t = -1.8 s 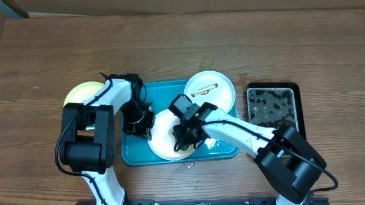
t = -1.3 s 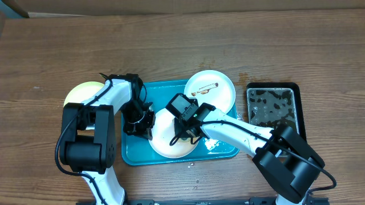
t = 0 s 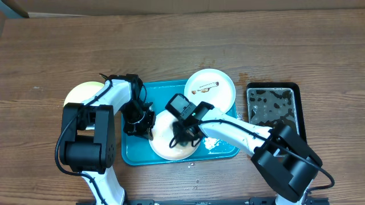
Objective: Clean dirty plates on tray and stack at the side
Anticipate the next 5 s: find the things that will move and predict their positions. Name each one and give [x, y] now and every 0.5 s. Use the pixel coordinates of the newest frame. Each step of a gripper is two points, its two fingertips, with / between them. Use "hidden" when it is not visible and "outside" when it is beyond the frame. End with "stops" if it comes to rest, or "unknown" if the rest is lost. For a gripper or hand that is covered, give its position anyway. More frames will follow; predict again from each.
pinkish white plate: [175, 134] [176, 131] [176, 134] [176, 134] [176, 134] [169, 130] [159, 122] [145, 116] [142, 112] [150, 104] [154, 100]
green and yellow sponge: [184, 136] [190, 129] [182, 140] [183, 137] [184, 135] [209, 120] [245, 113] [262, 118] [262, 124] [260, 128] [259, 128]
robot's left gripper: [151, 139]/[151, 139] [152, 139]/[152, 139] [152, 139]/[152, 139] [152, 138]/[152, 138] [152, 139]/[152, 139] [144, 132]/[144, 132] [130, 124]/[130, 124] [119, 124]/[119, 124] [116, 117]/[116, 117] [126, 108]/[126, 108] [133, 103]/[133, 103]
robot's right gripper: [186, 138]/[186, 138] [193, 128]/[193, 128] [187, 140]/[187, 140] [195, 120]/[195, 120] [185, 136]/[185, 136] [205, 111]/[206, 111] [259, 109]/[260, 109] [269, 117]/[269, 117] [266, 120]/[266, 120] [263, 126]/[263, 126] [262, 126]/[262, 126]

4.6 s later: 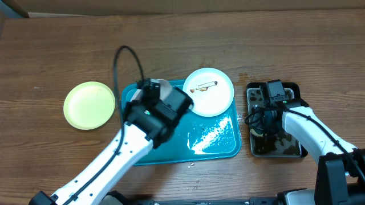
pinkish white plate: [152, 102] [154, 100] [129, 97] [104, 94] [90, 96] [89, 101] [88, 105] stops
green and yellow sponge: [259, 128] [259, 128] [259, 129] [259, 129] [259, 129] [259, 127] [255, 122] [254, 140] [252, 136] [258, 136] [258, 129]
black tub of soapy water: [276, 120] [276, 120] [276, 120] [276, 120] [276, 120] [276, 120] [273, 119] [265, 119] [266, 110] [269, 110] [270, 110]
robot's left gripper: [129, 106]/[129, 106] [132, 103]/[133, 103] [126, 102]/[126, 102] [85, 106]/[85, 106] [63, 114]/[63, 114] [63, 119]/[75, 108] [95, 116]/[111, 103] [118, 112]/[136, 104] [118, 113]/[137, 106] [144, 101]/[165, 100] [181, 114]/[205, 110]
robot's right gripper: [263, 126]/[263, 126] [262, 126]/[262, 126] [262, 126]/[262, 126] [262, 127]/[262, 127] [262, 128]/[262, 128] [261, 128]/[262, 128] [256, 119]/[256, 119] [265, 136]/[265, 136] [261, 139]/[261, 139] [264, 127]/[264, 127] [263, 125]/[263, 125]

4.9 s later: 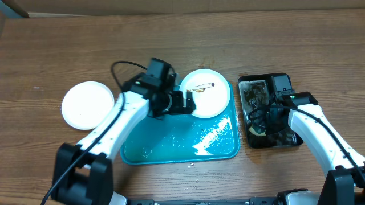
white plate: [205, 93] [205, 93] [200, 100] [196, 107] [195, 114] [198, 124] [201, 131] [202, 132] [203, 133] [201, 125] [201, 128]
green and yellow sponge: [258, 129] [258, 130] [258, 131] [258, 131] [246, 127] [217, 119] [199, 116] [201, 122] [209, 131] [215, 126] [216, 130]
robot's left gripper: [173, 111]/[197, 108] [191, 125]/[212, 113] [186, 122]/[201, 112] [177, 127]/[180, 125] [168, 122]/[168, 122] [172, 123]/[172, 123] [176, 125]/[176, 125] [176, 125]/[176, 125] [178, 126]/[178, 126] [178, 127]/[178, 127] [173, 125]/[173, 125]
robot's right gripper: [263, 125]/[263, 125] [264, 126]/[264, 127] [264, 127]/[264, 127] [264, 127]/[264, 127] [263, 120]/[263, 120] [222, 105]/[222, 105] [201, 117]/[201, 117] [195, 121]/[195, 121] [211, 131]/[211, 131] [225, 130]/[226, 130] [211, 126]/[211, 126]

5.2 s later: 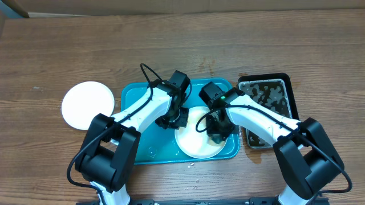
white plate: [201, 133] [199, 126] [203, 130] [198, 129] [196, 128] [186, 124] [167, 117] [157, 109] [159, 96] [167, 92] [167, 92]
green and yellow sponge: [216, 136] [217, 126] [219, 131] [213, 129] [211, 127] [228, 118] [260, 117] [263, 123] [261, 130] stops
robot's left gripper: [176, 126]/[176, 126] [174, 125]/[174, 125] [178, 126]/[178, 126] [177, 127]/[177, 127] [172, 126]/[172, 126] [163, 123]/[163, 123] [140, 115]/[140, 115] [129, 113]/[129, 113] [134, 98]/[134, 98] [150, 94]/[151, 94] [149, 94]/[149, 94]
robot's right gripper: [222, 135]/[222, 135] [218, 126]/[218, 126] [226, 125]/[226, 125] [227, 131]/[227, 131] [212, 126]/[212, 126] [233, 111]/[233, 111] [268, 113]/[268, 113] [270, 121]/[270, 121] [265, 128]/[265, 128] stops

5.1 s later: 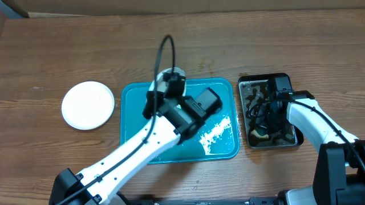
white plate: [167, 92] [132, 97] [117, 99] [102, 101] [87, 104] stops
green and yellow sponge: [260, 132] [259, 131] [258, 128] [257, 126] [256, 123] [250, 127] [258, 132] [258, 132] [255, 132] [255, 133] [254, 123]
black tub of soapy water: [270, 110] [270, 110] [270, 110] [270, 110] [270, 110] [264, 111] [266, 107] [267, 103] [265, 103] [265, 108] [263, 104]
robot's left gripper: [147, 95]/[147, 95] [107, 100]/[107, 100] [68, 107]/[68, 107] [61, 121]/[75, 106] [93, 110]/[109, 96] [117, 106]/[136, 98] stops
robot's right gripper: [265, 128]/[265, 128] [263, 127]/[263, 127] [263, 127]/[263, 127] [263, 127]/[263, 127] [259, 117]/[259, 117] [256, 132]/[256, 132] [251, 122]/[251, 122] [266, 122]/[266, 122] [260, 138]/[260, 138] [254, 129]/[254, 129] [252, 125]/[252, 125]

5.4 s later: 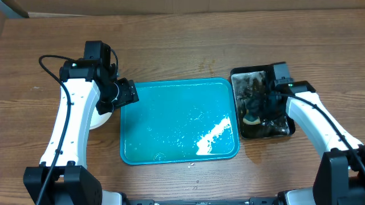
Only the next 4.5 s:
robot's left gripper: [115, 108]/[136, 99] [115, 108]/[136, 100] [118, 115]/[139, 110] [123, 125]/[153, 124] [87, 137]/[122, 127] [83, 139]/[117, 128] stops
robot's right gripper: [253, 110]/[259, 111] [253, 103]/[263, 105] [259, 99]/[276, 102] [264, 114]/[295, 120] [271, 121]/[303, 126] [271, 121]/[303, 126] [275, 122]/[307, 127] [281, 117]/[311, 120] [277, 110]/[306, 109] [271, 115]/[300, 115]

